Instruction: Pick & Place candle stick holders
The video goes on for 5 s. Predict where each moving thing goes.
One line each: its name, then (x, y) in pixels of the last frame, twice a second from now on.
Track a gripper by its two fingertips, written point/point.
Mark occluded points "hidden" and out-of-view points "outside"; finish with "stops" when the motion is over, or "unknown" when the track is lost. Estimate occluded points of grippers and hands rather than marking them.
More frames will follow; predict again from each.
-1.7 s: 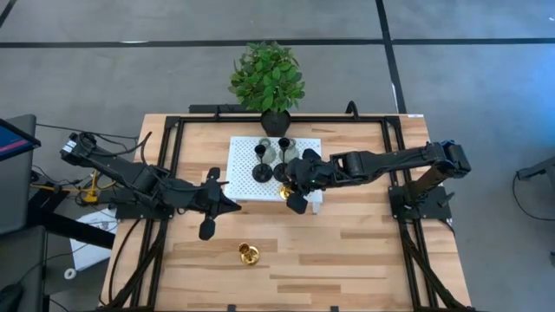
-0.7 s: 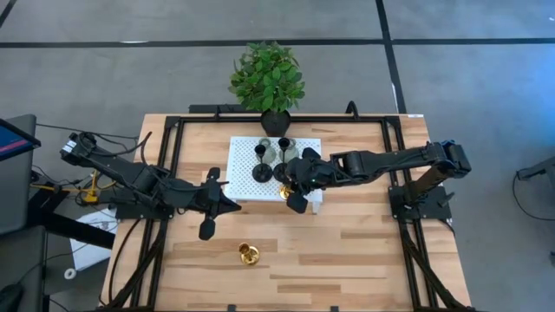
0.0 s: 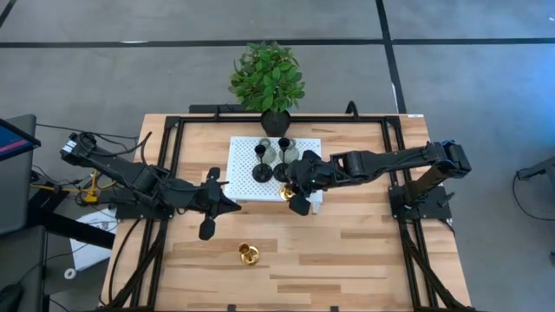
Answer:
right gripper: (290, 180)/(286, 191) (301, 186)/(298, 195) (309, 195)/(307, 202) (307, 211)/(306, 214) (308, 208)/(307, 211) (296, 198)/(295, 201) (291, 198)/(290, 201) (291, 198)/(290, 201) (292, 186)/(289, 197) (291, 182)/(287, 192) (290, 182)/(288, 187)

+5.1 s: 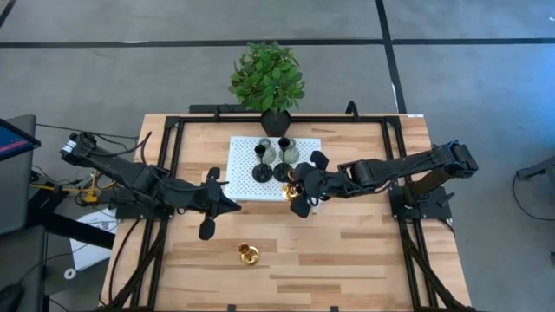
gold candlestick holder: (291, 185) (309, 159) (311, 146) stops
left gripper: (241, 206)/(241, 209) (241, 206)/(241, 209) (241, 206)/(241, 209) (241, 206)/(241, 209) (241, 206)/(241, 209) (241, 206)/(241, 209) (241, 206)/(241, 209) (238, 209)/(238, 211) (231, 222)/(231, 225) (229, 243)/(229, 246) (240, 251)/(239, 255)
right gripper: (290, 183)/(289, 186) (308, 159)/(306, 162) (310, 143)/(308, 146) (310, 142)/(308, 146) (311, 142)/(308, 146) (312, 141)/(309, 148) (314, 141)/(310, 152) (323, 160)/(322, 167) (319, 199)/(318, 202) (305, 215)/(305, 217) (304, 214)/(304, 216)

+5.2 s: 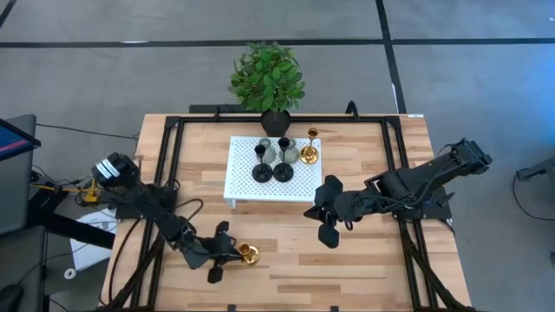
gold candlestick holder: (249, 254) (249, 252) (250, 250) (251, 246) (251, 242) (256, 217) (267, 219) (271, 217) (275, 216) (283, 213) (291, 211)
left gripper: (244, 254)/(243, 258) (248, 248)/(247, 256) (252, 242)/(250, 253) (252, 241)/(251, 249) (253, 240)/(252, 244) (258, 218)/(258, 222) (269, 219)/(269, 223) (273, 217)/(273, 220) (275, 217)/(275, 220) (271, 216)/(271, 219) (266, 216)/(266, 218)
right gripper: (304, 213)/(304, 216) (304, 213)/(304, 216) (303, 213)/(303, 216) (303, 213)/(303, 216) (303, 213)/(303, 216) (284, 214)/(284, 217) (273, 205)/(272, 214) (269, 205)/(269, 217) (272, 205)/(272, 212) (279, 203)/(279, 208) (285, 200)/(285, 204)

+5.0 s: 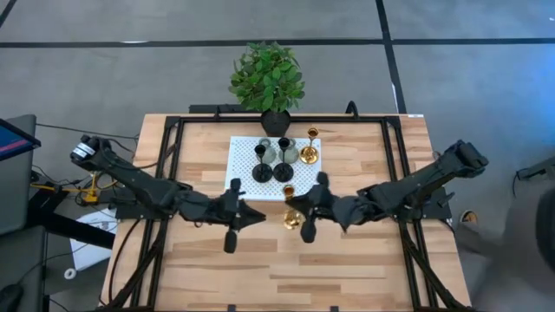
gold candlestick holder: (291, 211) (308, 188) (308, 173) stops
left gripper: (266, 216)/(266, 218) (257, 212)/(257, 214) (257, 212)/(257, 214) (257, 212)/(257, 214) (257, 212)/(257, 214) (245, 210)/(245, 212) (233, 208)/(233, 211) (229, 203)/(229, 206) (215, 187)/(215, 189) (198, 171)/(198, 173) (193, 167)/(193, 170)
right gripper: (285, 200)/(285, 204) (306, 179)/(304, 181) (308, 162)/(306, 165) (305, 157)/(304, 160) (309, 159)/(300, 163) (318, 176)/(313, 179) (327, 193)/(327, 196) (324, 192)/(324, 195) (333, 177)/(333, 180) (354, 161)/(354, 164) (366, 157)/(366, 160)

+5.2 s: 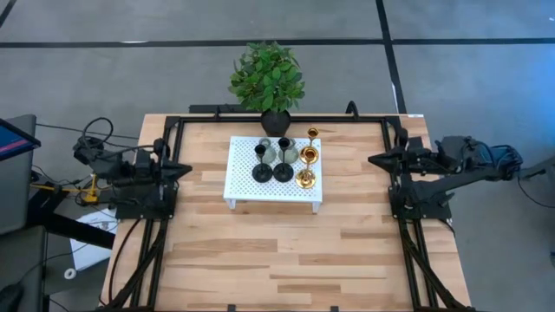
left gripper: (193, 166)/(193, 169) (189, 158)/(189, 160) (211, 170)/(211, 172) (202, 156)/(202, 159) (199, 152)/(199, 155) (201, 153)/(201, 156) (203, 156)/(203, 159) (204, 161)/(204, 164) stops
right gripper: (368, 158)/(368, 160) (373, 155)/(373, 158) (373, 153)/(373, 155) (375, 153)/(375, 156) (386, 149)/(386, 152) (394, 148)/(394, 151) (384, 157)/(384, 159) (367, 170)/(367, 172) (350, 183)/(350, 185) stops

